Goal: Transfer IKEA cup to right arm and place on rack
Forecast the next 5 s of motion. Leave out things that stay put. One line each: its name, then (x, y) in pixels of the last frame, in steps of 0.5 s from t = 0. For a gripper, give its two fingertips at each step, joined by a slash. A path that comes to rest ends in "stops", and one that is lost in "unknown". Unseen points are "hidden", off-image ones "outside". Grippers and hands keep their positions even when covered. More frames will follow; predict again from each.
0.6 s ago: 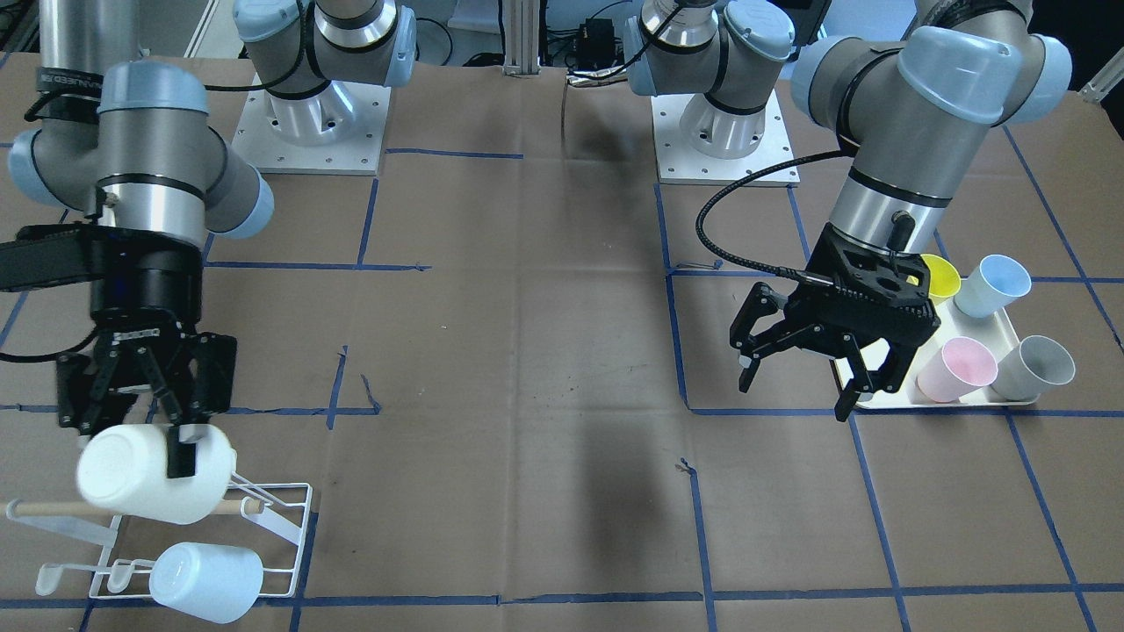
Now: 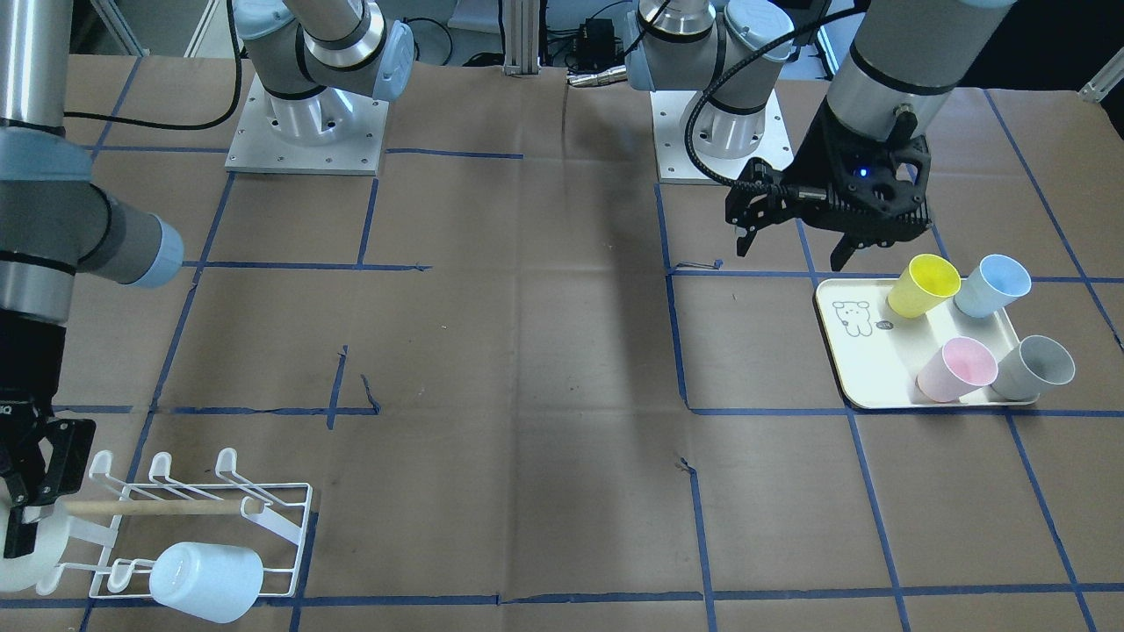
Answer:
white cup: (21, 548) (26, 570) (31, 592) (50, 586) (69, 579) (74, 578) (76, 579) stops
robot's left gripper: (828, 270)/(743, 257) (817, 229)/(736, 219) (817, 231)/(737, 228) (818, 236)/(738, 238) (816, 241)/(737, 243) (816, 241)/(737, 242) (817, 240)/(737, 242) (817, 240)/(738, 244) (818, 241)/(738, 245) (818, 241)/(738, 245) (806, 241)/(725, 243)
robot's right gripper: (16, 552)/outside (3, 616)/outside (32, 614)/outside (49, 602)/outside (62, 593)/outside (31, 576)/outside (53, 511)/outside (157, 426)/(56, 435) (275, 318)/(181, 335) (306, 235)/(218, 247) (348, 230)/(263, 233)

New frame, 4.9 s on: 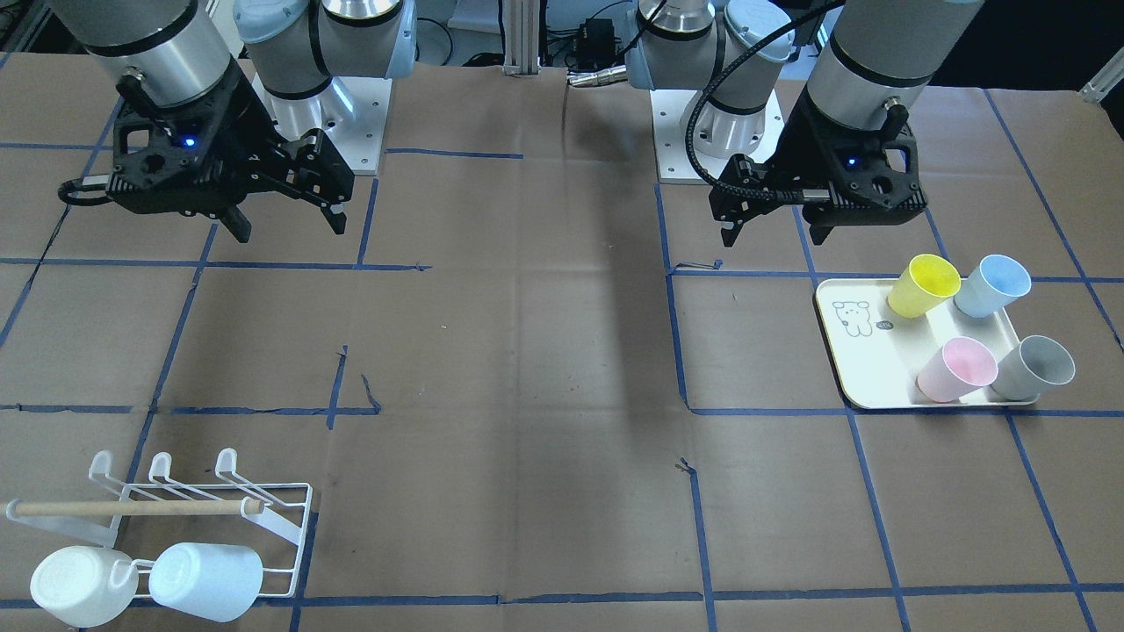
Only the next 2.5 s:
robot's right gripper: (341, 227)/(254, 235) (355, 238)/(271, 237) (349, 249)/(263, 248) (348, 237)/(262, 236) (347, 225)/(261, 223) (347, 224)/(261, 222)

